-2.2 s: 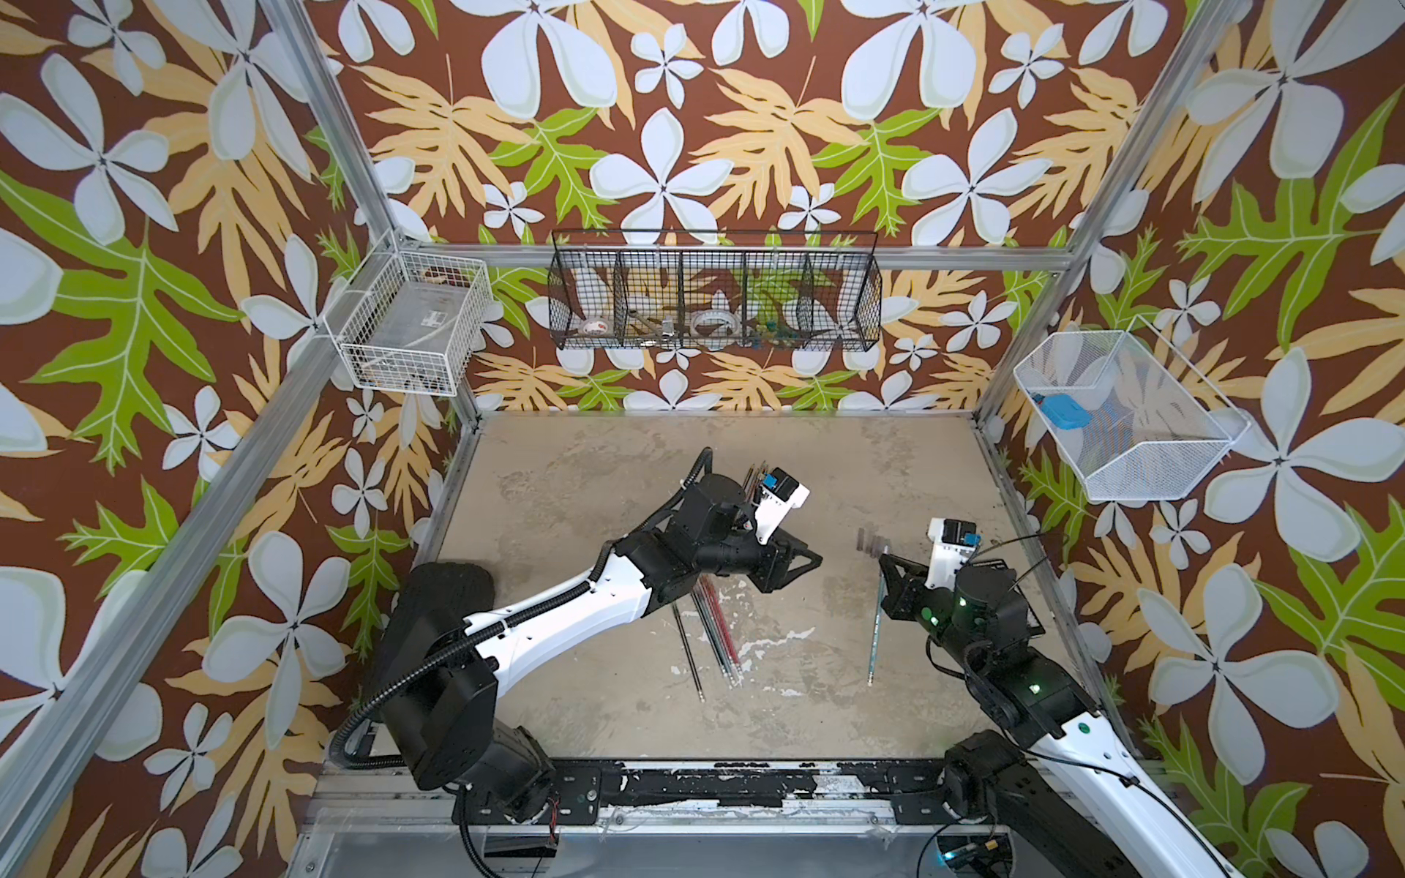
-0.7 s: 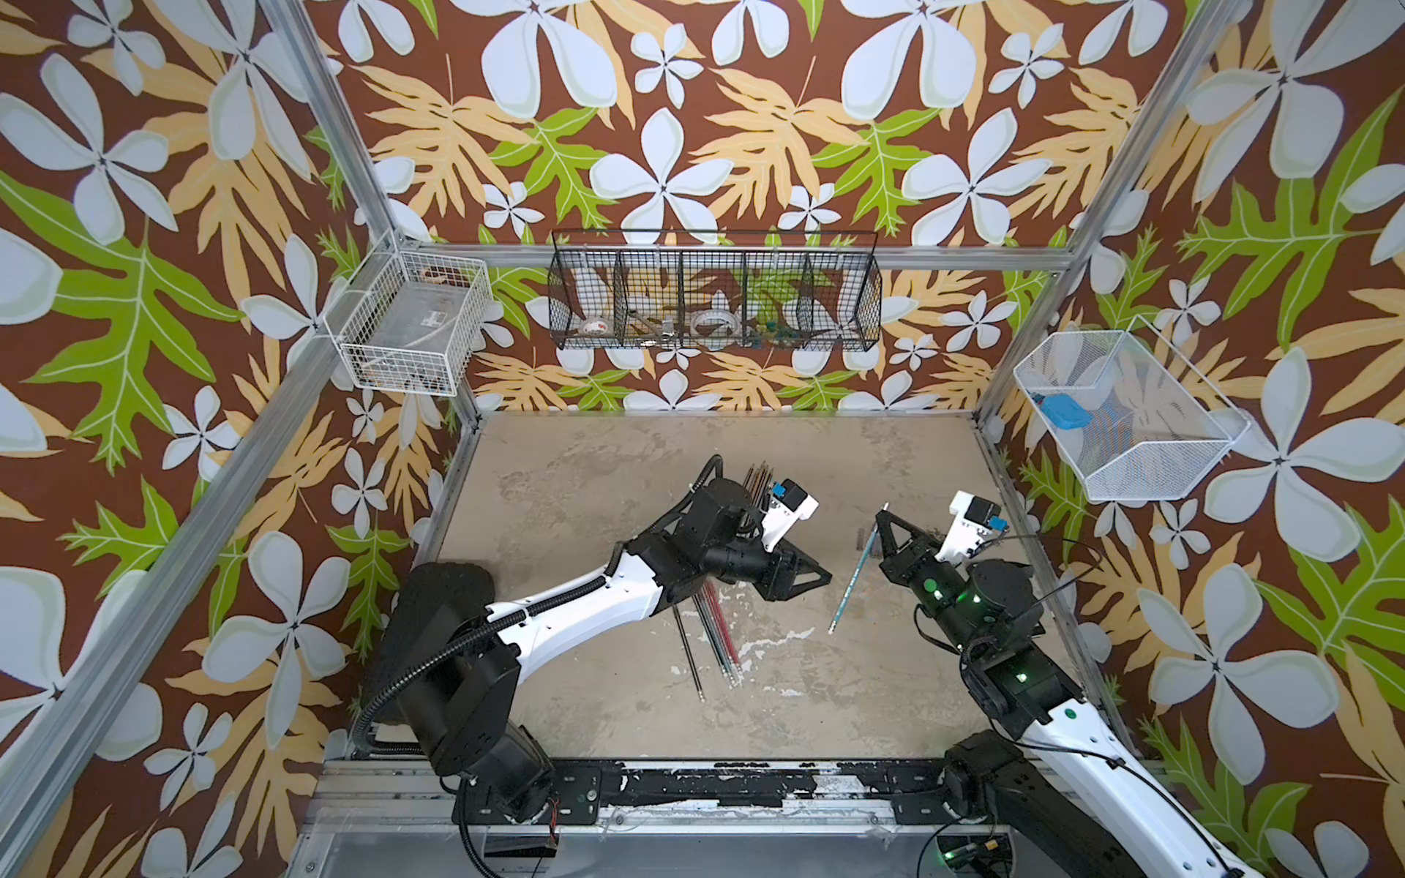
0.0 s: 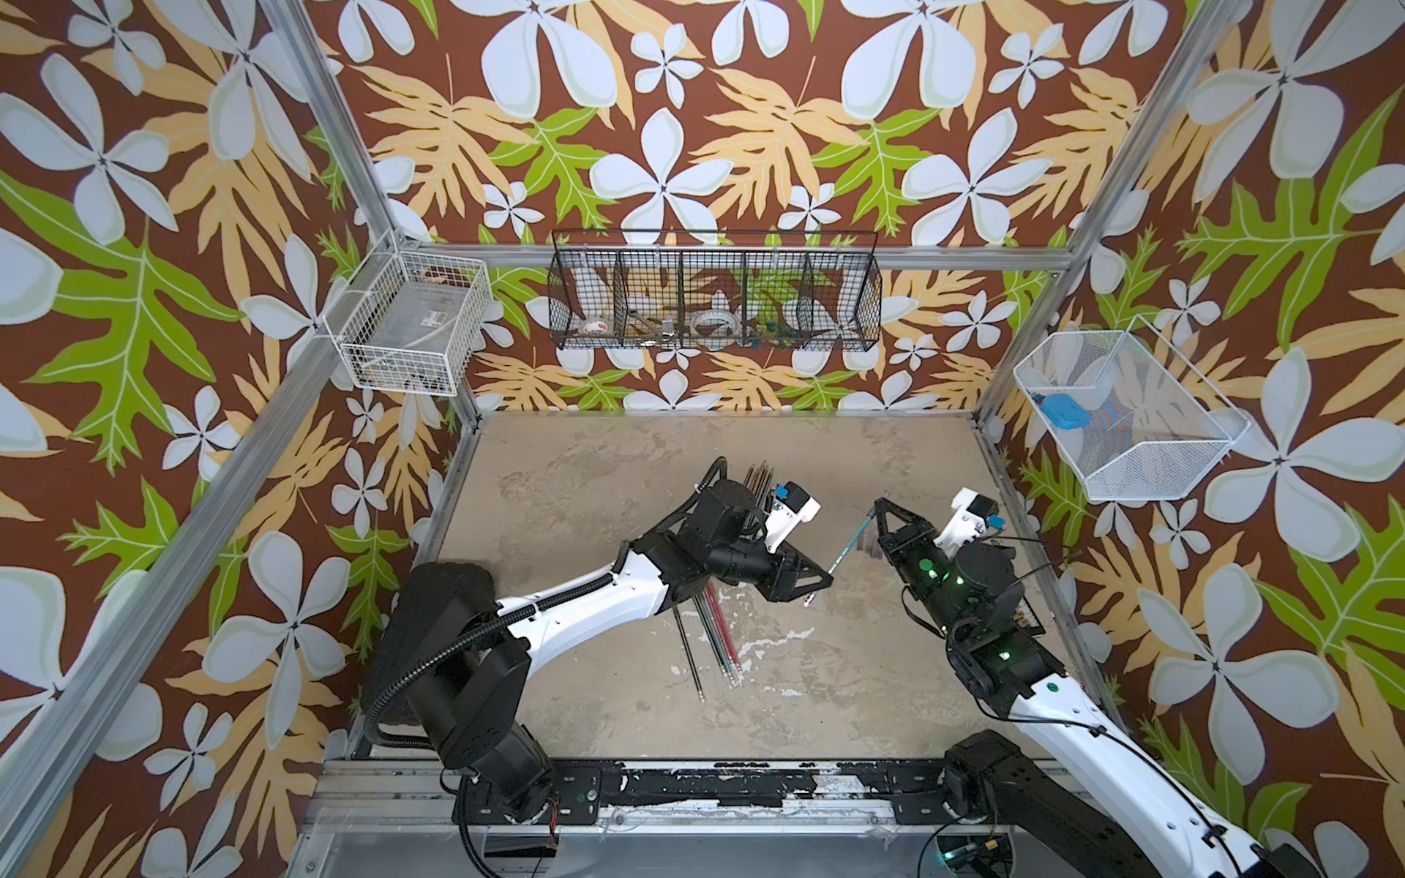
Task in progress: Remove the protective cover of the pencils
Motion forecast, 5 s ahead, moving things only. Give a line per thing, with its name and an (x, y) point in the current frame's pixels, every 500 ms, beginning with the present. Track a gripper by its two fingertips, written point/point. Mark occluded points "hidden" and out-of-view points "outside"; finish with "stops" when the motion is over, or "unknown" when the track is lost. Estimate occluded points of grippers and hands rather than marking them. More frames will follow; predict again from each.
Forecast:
translucent pencil cap: (872, 511) (867, 509) (863, 506) (861, 504) (864, 514) (871, 527) (869, 527) (869, 527) (869, 527) (876, 527) (913, 506)
robot's right gripper: (878, 502)/(878, 503) (875, 501)/(876, 502) (887, 493)/(892, 499) (907, 481)/(937, 487) (894, 518)/(901, 523) (880, 521)/(883, 526) (871, 519)/(871, 523) (873, 515)/(873, 521) (870, 514)/(870, 521) (873, 517)/(873, 519) (915, 502)/(915, 504)

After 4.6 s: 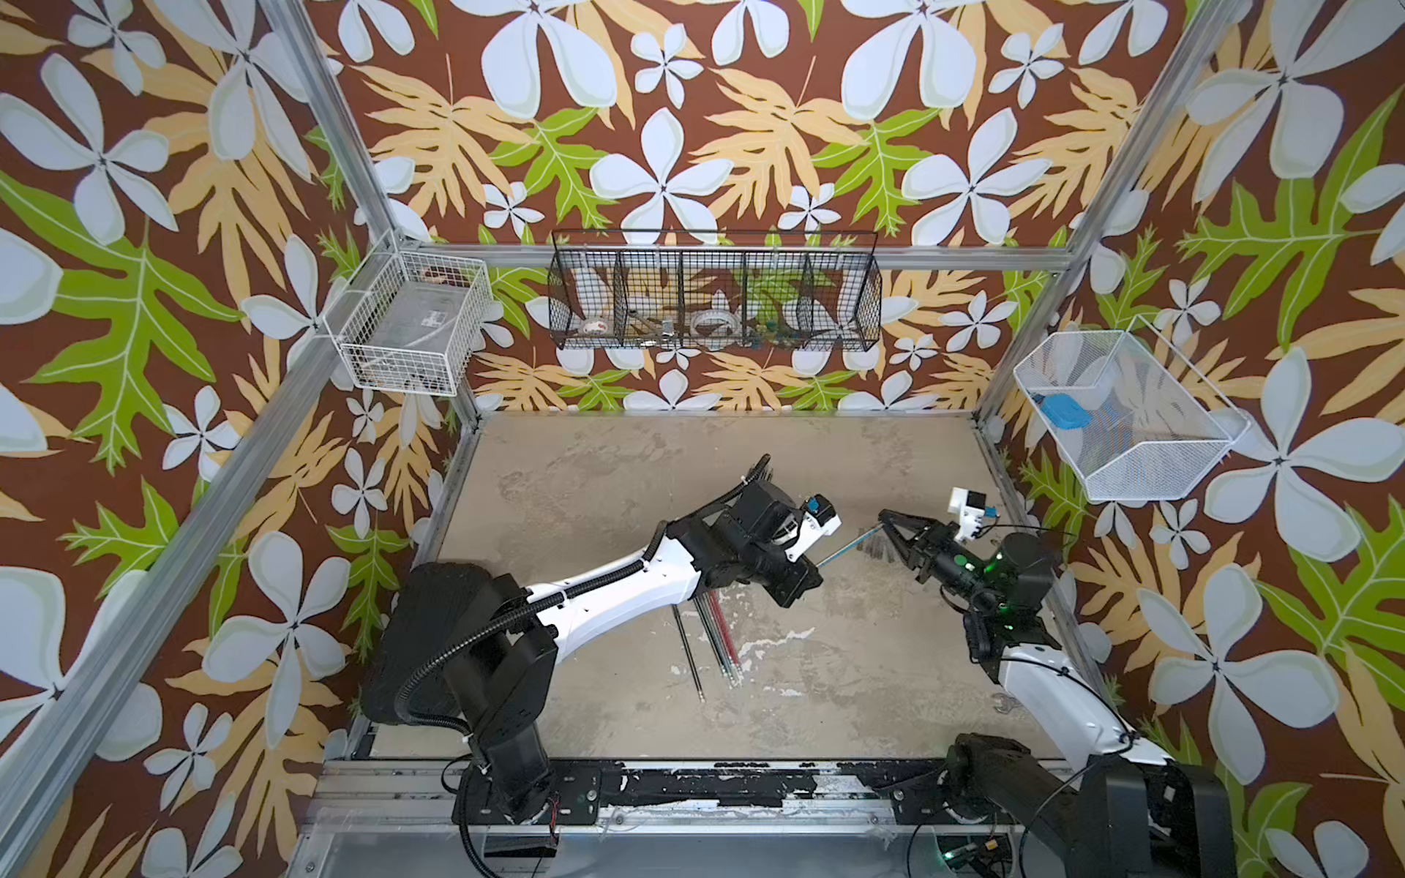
teal pencil: (839, 555) (832, 553) (813, 531) (814, 531) (813, 531) (791, 516) (726, 483) (702, 467) (713, 473) (724, 489) (734, 498)
translucent pencil cap: (878, 527) (922, 500) hidden (893, 549) stops
robot's left gripper: (817, 580)/(819, 583) (808, 578)/(810, 580) (799, 559)/(801, 560) (801, 558)/(804, 560) (801, 558)/(803, 560) (789, 551)/(792, 553) (718, 505)/(720, 505) (699, 493)/(701, 493) (716, 504)/(718, 504) (718, 504)/(724, 505) (732, 499)/(737, 499)
robot's right gripper: (883, 514)/(883, 516) (922, 493)/(922, 495) (930, 544)/(932, 546) (893, 543)/(896, 544) (890, 545)/(895, 548) (888, 539)/(900, 544) (883, 561)/(895, 564) (894, 564)/(906, 565) stops

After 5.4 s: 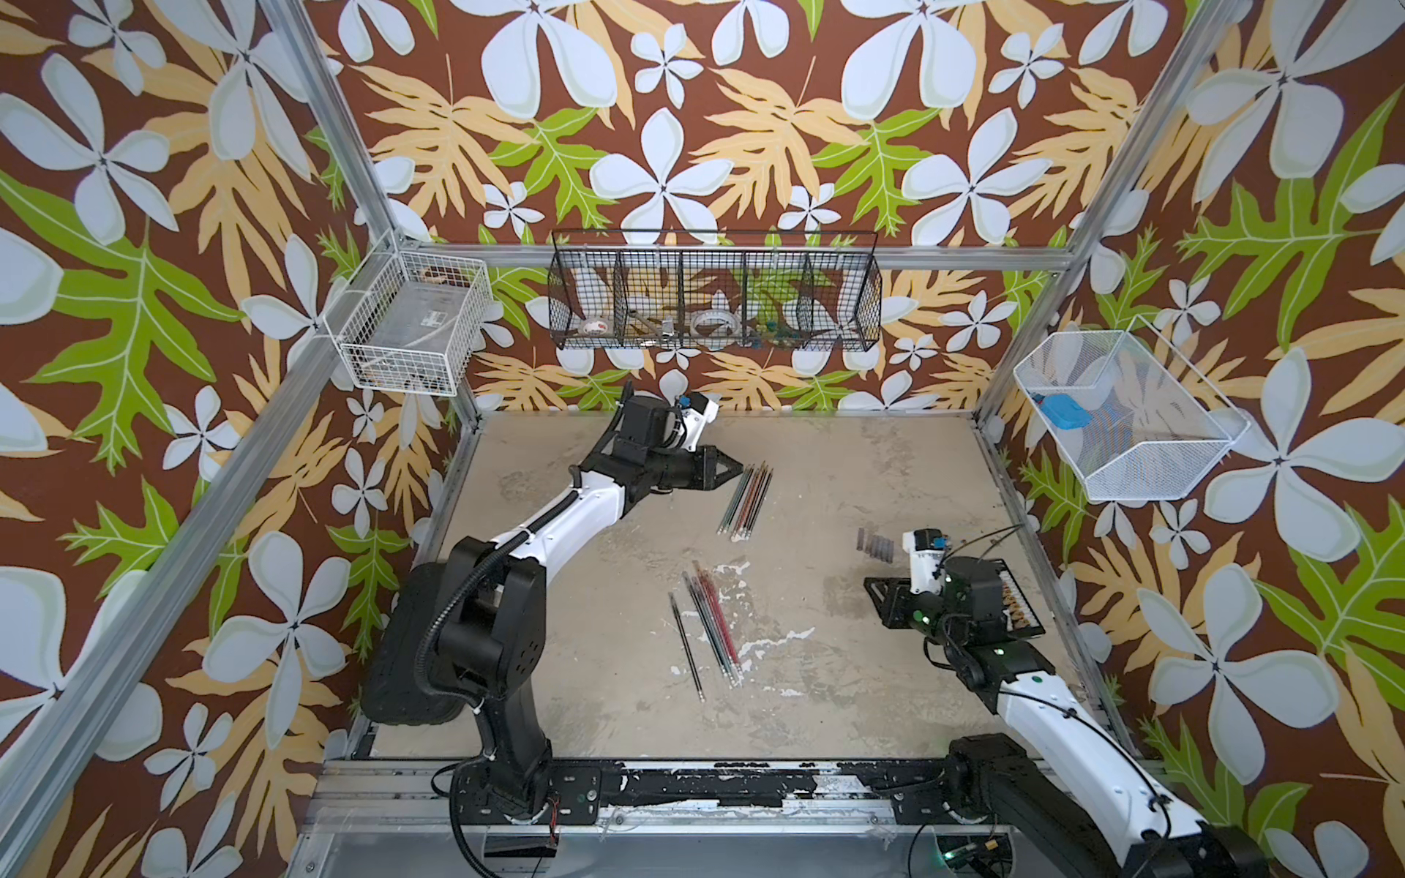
red pencil: (720, 617) (720, 617) (720, 617) (721, 618) (755, 623) (832, 625) (874, 613) (882, 593) (889, 573) (890, 585) (885, 584)
translucent pencil cap: (707, 582) (707, 582) hidden hidden hidden hidden hidden hidden (913, 529) (915, 544) (911, 546)
robot's left gripper: (736, 467)/(741, 467) (734, 442)/(738, 443) (684, 418)/(687, 418) (680, 415)/(683, 414) (681, 415)/(684, 414) (700, 425)/(703, 424) (811, 502)/(815, 503) (857, 569)/(866, 574) (864, 593)/(874, 599) stops
robot's right gripper: (863, 582)/(874, 583) (740, 573)/(749, 571) (702, 567)/(712, 564) (704, 573)/(715, 570) (721, 580)/(728, 578) (833, 569)/(835, 569) (931, 541)/(934, 542) (923, 523)/(924, 524) (919, 516)/(920, 517) (925, 526)/(926, 527) (919, 530)/(920, 532)

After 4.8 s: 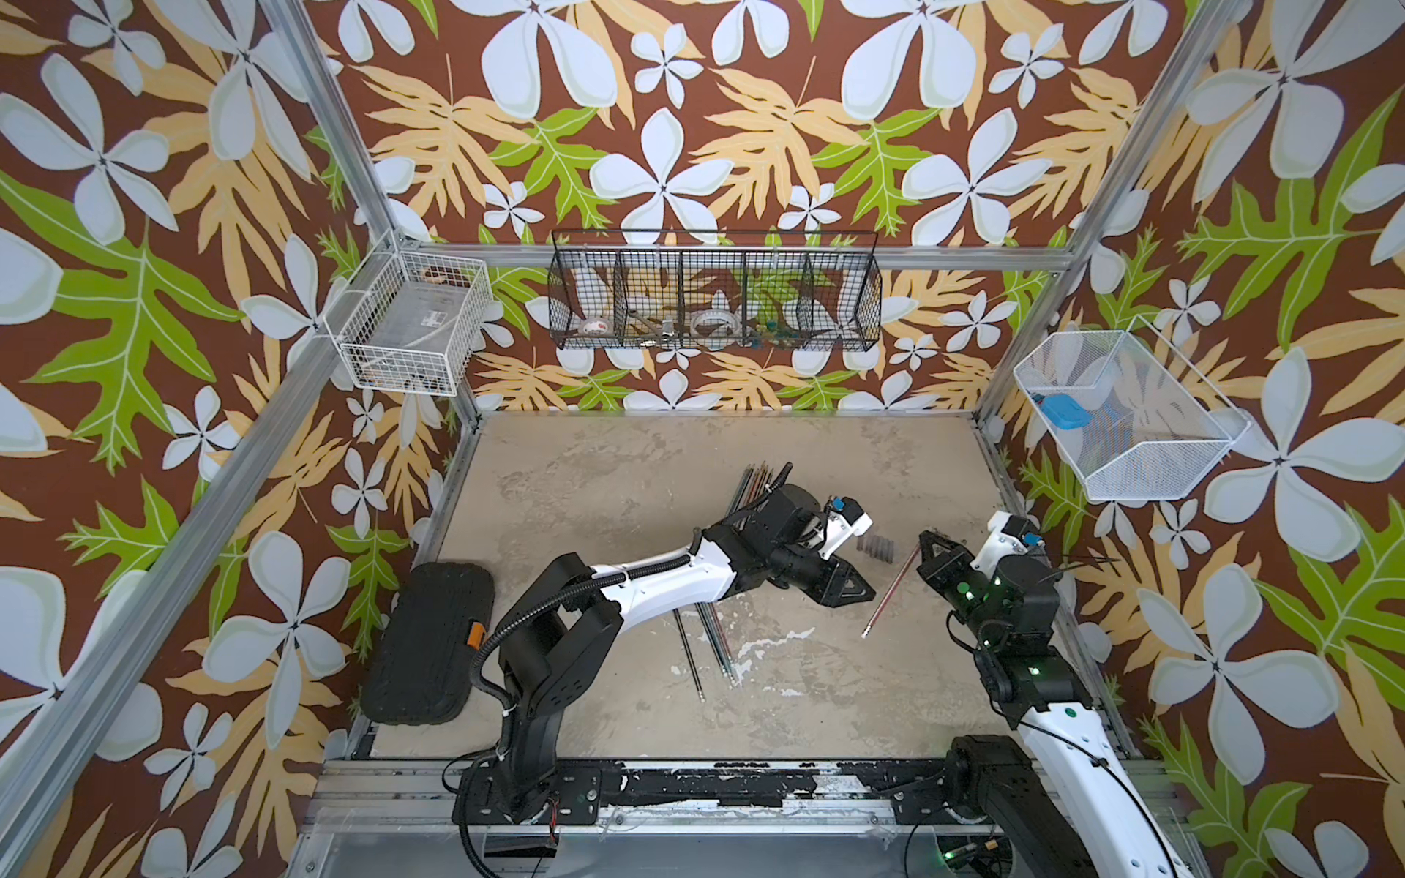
red pencil: (891, 593) (882, 576) (880, 569) (862, 548) (853, 539) (845, 538) (849, 541) stops
translucent pencil cap: (915, 553) (908, 540) (907, 533) (892, 517) (887, 507) (887, 508) (893, 512) stops
robot's left gripper: (864, 590)/(874, 596) (868, 597)/(876, 602) (871, 598)/(873, 600) (839, 574)/(842, 576) (833, 567)/(836, 569) (814, 562)/(816, 565) (819, 560)/(821, 563) (827, 566)/(829, 570) stops
robot's right gripper: (923, 535)/(925, 536) (915, 517)/(916, 518) (914, 513)/(920, 519) (925, 530)/(938, 540) (948, 538)/(961, 551) (942, 554)/(953, 566) (941, 556)/(952, 568) (922, 542)/(931, 547) (909, 527)/(915, 528) (902, 522)/(906, 524) (896, 519)/(896, 520)

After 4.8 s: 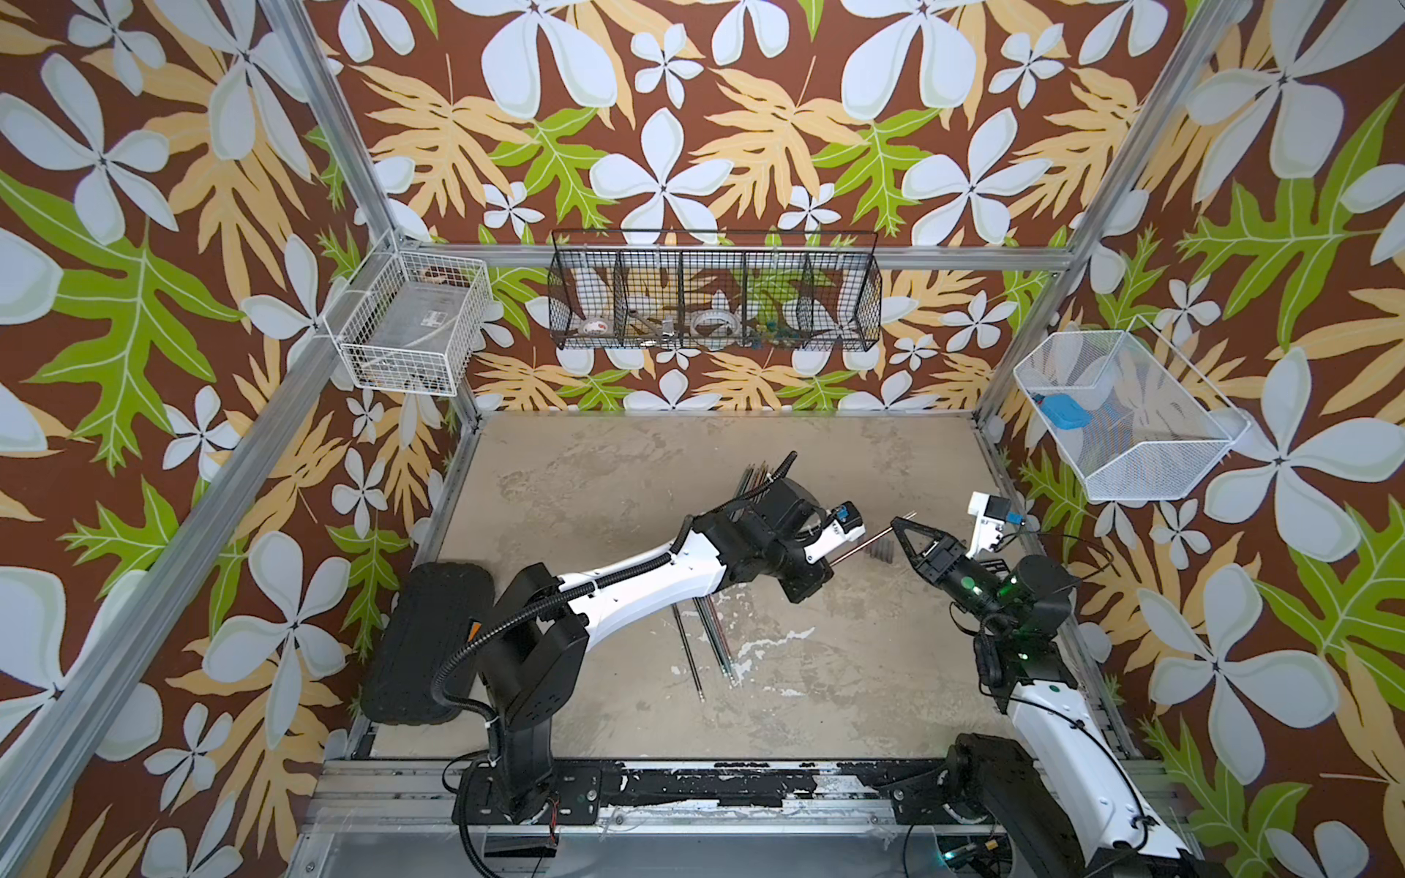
red pencil: (858, 547) (860, 541) (866, 536) (862, 544) (806, 490) (726, 454) stops
translucent pencil cap: (900, 520) (904, 515) (910, 512) (944, 483) (933, 486) hidden hidden hidden (896, 555) stops
robot's left gripper: (828, 571)/(830, 574) (831, 567)/(833, 570) (839, 557)/(840, 561) (830, 565)/(832, 569) (790, 522)/(793, 524) (729, 472)/(731, 472) (709, 486)/(711, 485) (712, 483)/(714, 483) (716, 476)/(718, 476) stops
robot's right gripper: (893, 521)/(896, 523) (899, 515)/(900, 516) (915, 510)/(915, 511) (938, 484)/(938, 485) (937, 483)/(939, 485) (908, 513)/(910, 514) (908, 539)/(911, 540) (903, 551)/(908, 553) stops

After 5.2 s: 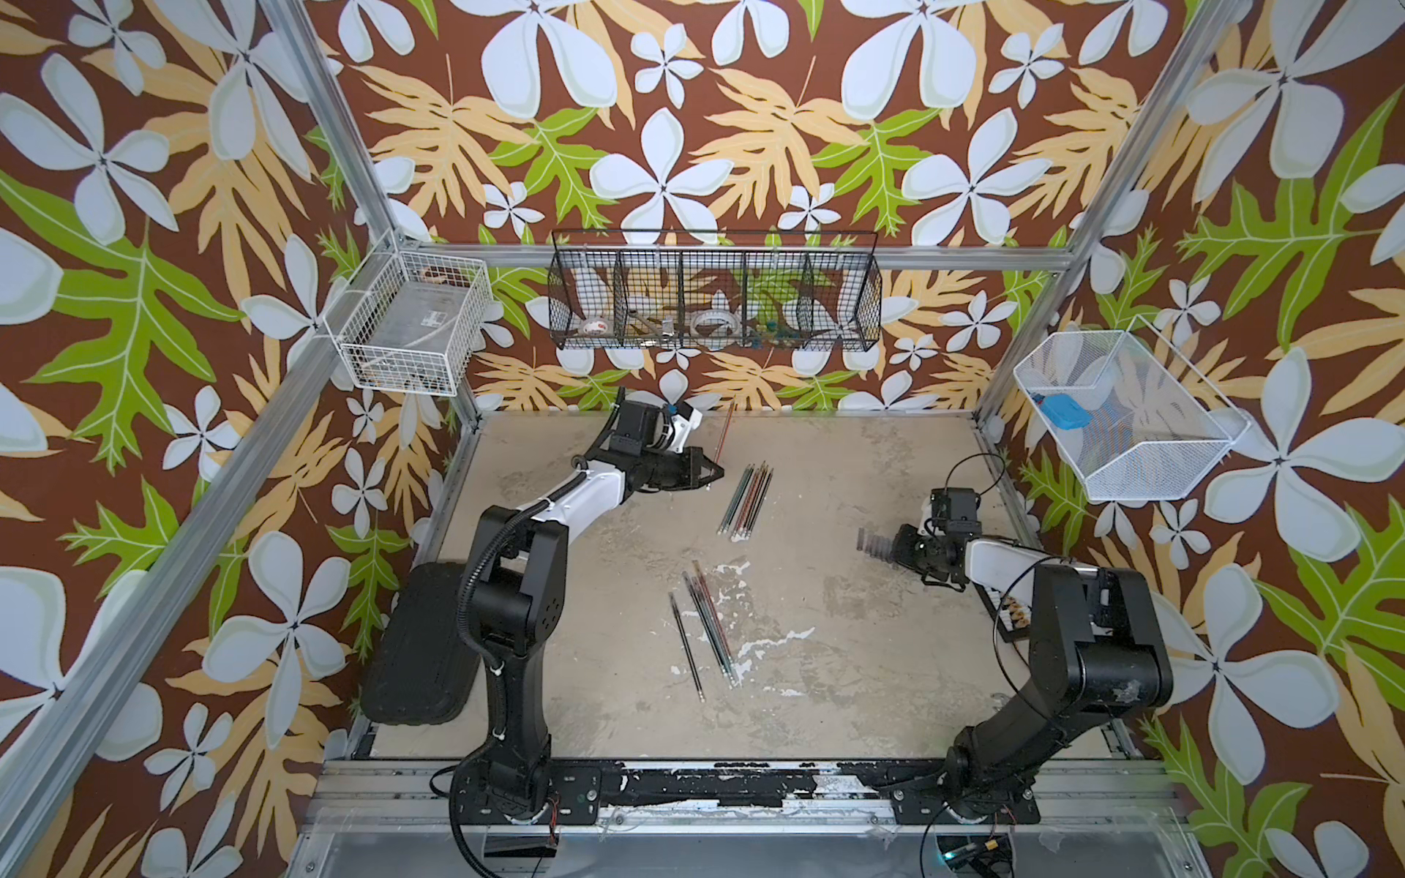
red pencil: (718, 450) (714, 455) (712, 472) (716, 494) (727, 503) stops
robot's left gripper: (720, 472)/(722, 472) (716, 478)/(719, 477) (709, 502)/(712, 502) (716, 516)/(719, 516) (715, 512)/(721, 512) (729, 475)/(733, 475) (672, 408)/(689, 409) (583, 414)/(631, 398) (591, 410)/(636, 395) (601, 411)/(644, 398) (611, 414)/(650, 402)
robot's right gripper: (897, 552)/(901, 554) (900, 543)/(907, 547) (913, 534)/(920, 538) (911, 537)/(918, 540) (909, 539)/(915, 542) (876, 529)/(882, 531) (721, 551)/(727, 549) (688, 564)/(695, 561) (698, 567)/(706, 564) stops

